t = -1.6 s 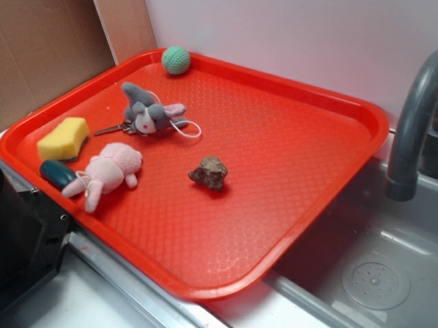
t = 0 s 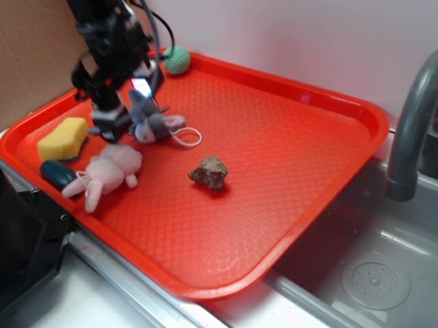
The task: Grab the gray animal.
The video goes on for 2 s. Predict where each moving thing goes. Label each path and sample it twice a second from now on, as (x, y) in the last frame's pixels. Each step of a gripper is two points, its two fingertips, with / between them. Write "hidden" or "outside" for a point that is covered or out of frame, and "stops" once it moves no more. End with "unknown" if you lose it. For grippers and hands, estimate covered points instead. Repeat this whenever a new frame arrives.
gray plush animal: (152, 121) (146, 126) (129, 92) (108, 14) (125, 2)
pink plush animal: (107, 172) (103, 179) (98, 185) (94, 191) (94, 191)
robot's right gripper: (153, 95)/(130, 128) (157, 126)/(148, 150) (127, 105)/(126, 124) outside/(119, 10) outside

